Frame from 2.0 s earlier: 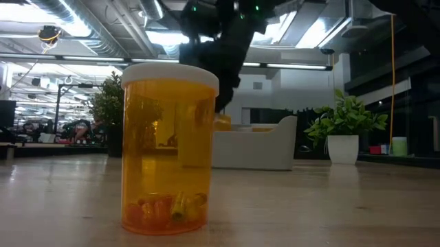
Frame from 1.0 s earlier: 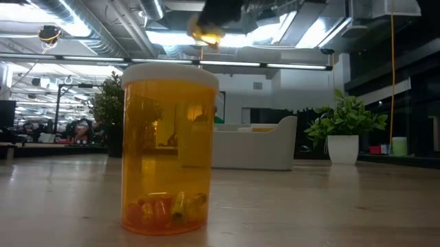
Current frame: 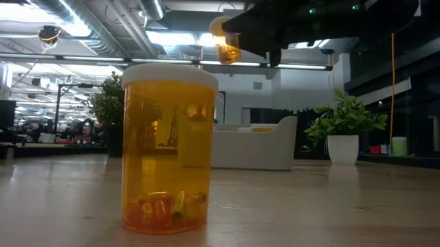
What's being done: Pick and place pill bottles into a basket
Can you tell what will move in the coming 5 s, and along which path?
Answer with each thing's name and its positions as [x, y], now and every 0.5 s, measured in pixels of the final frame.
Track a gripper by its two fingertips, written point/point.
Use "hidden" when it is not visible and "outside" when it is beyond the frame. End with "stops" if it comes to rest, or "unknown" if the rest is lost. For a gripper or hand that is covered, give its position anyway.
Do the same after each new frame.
amber pill bottle with white cap: [225, 40] [214, 34] [213, 22] [212, 9] [216, 3] [218, 1] [215, 0] [215, 0] [215, 0] [214, 0] [211, 1]
robot's left gripper: outside outside outside [189, 0]/outside [198, 6]/outside [202, 11]/outside [212, 3]/outside outside outside outside outside
robot's right gripper: [222, 26]/[225, 38] [210, 29]/[213, 40] [219, 3]/[221, 15] outside/[211, 4] outside outside outside outside outside outside outside

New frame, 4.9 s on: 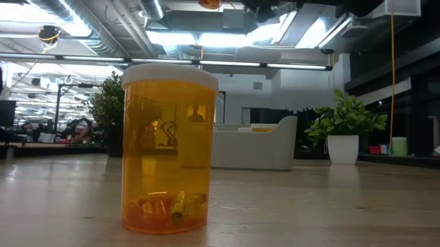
amber pill bottle with white cap: [210, 0] [216, 6] [220, 19] [218, 62] [231, 92] [228, 104] [232, 118] [232, 128] [231, 131] [232, 134] [232, 141]
robot's left gripper: outside [211, 1]/outside [221, 25]/[228, 18] [218, 73]/[227, 67] [232, 95]/[242, 91] [227, 111]/[237, 110] [231, 125]/[241, 126] [230, 134]/[239, 135] [230, 136]/[240, 136] [230, 136]/[242, 136] [231, 132]/[243, 131]

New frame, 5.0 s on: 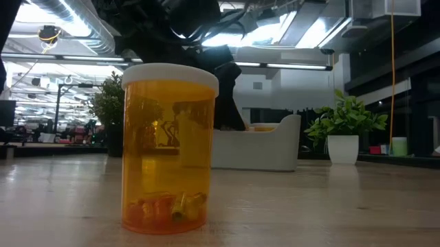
robot's left gripper: [231, 132]/[243, 131] [231, 134]/[245, 132] [225, 114]/[242, 110] outside outside outside outside outside stops
robot's right gripper: outside outside outside outside outside outside outside outside/[178, 27] outside/[168, 70] [134, 11]/[156, 84] [114, 71]/[145, 120]

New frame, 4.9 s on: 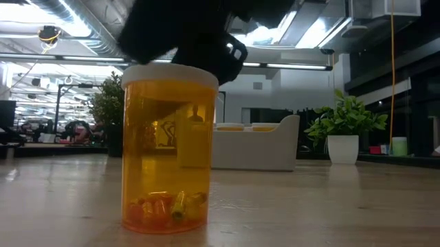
amber pill bottle with white cap: [168, 148] [168, 148] [170, 145] [176, 110] [184, 67] [191, 42] [193, 86] [196, 114] [196, 129] [196, 134] [197, 137]
robot's right gripper: [116, 56]/[146, 112] [126, 135]/[152, 154] [126, 139]/[147, 151] [128, 122]/[141, 134] [173, 1]/[170, 18] [179, 41]/[179, 46] [183, 89]/[185, 91] [189, 114]/[189, 115] [188, 131]/[188, 132] stops

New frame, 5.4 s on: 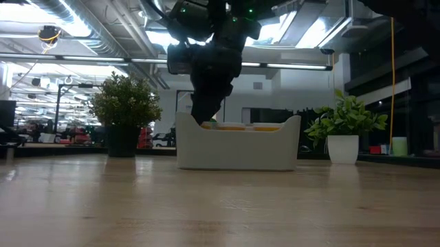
robot's left gripper: outside outside outside outside outside [96, 12]/outside [91, 50]/[95, 33] [90, 45]/[86, 20] outside outside outside
robot's right gripper: [189, 128]/[191, 134] [192, 110]/[194, 117] [206, 13]/[209, 27] outside outside [358, 26]/[344, 45] [357, 49]/[343, 66] [351, 44]/[340, 61] [350, 39]/[339, 57] stops

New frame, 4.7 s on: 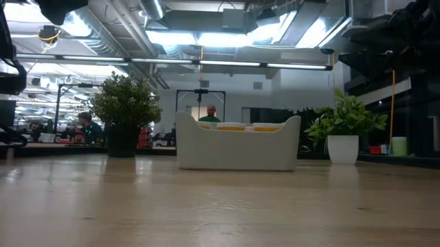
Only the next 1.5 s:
robot's left gripper: [87, 1]/outside outside [96, 17]/outside [105, 99]/[117, 90]

